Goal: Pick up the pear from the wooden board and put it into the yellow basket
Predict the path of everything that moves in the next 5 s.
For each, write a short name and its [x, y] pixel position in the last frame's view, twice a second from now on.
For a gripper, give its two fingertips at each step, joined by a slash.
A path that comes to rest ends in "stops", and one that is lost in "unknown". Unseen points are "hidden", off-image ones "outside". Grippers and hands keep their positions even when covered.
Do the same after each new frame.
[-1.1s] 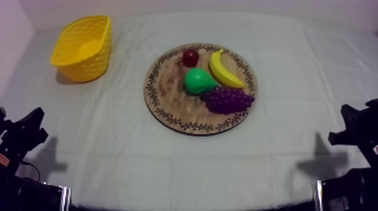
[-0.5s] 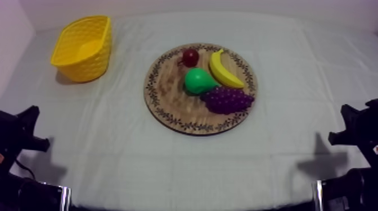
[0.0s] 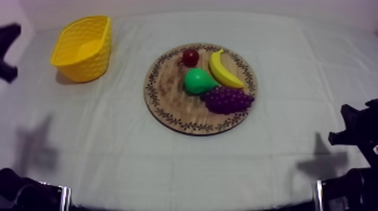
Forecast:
green pear: [200, 81] [200, 81] [200, 81] [200, 81] [200, 81] [200, 80] [199, 76] [198, 73] [176, 59] [123, 29] [81, 9]
robot's left gripper: [22, 31]/[22, 32] outside [172, 37]/[172, 37] [165, 49]/[181, 83] [168, 50]/[185, 89] [179, 55]/[194, 91] [186, 68]/[200, 98] [187, 78]/[200, 98] [159, 61]/[176, 79] [90, 26]/[113, 36] [64, 23]/[86, 28]

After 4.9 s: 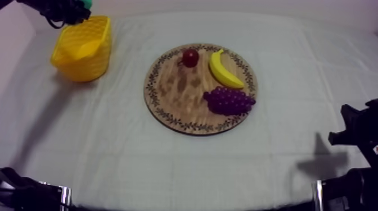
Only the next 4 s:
green pear: [80, 5] [83, 25] [89, 37] [89, 41] stops
robot's left gripper: [65, 22]/[87, 28] [73, 34]/[92, 37] [81, 44]/[98, 47] [75, 44]/[95, 47] [76, 41]/[78, 42] [48, 58]/[48, 58] [34, 97]/[34, 97] [40, 115]/[40, 115] [41, 111]/[41, 111]

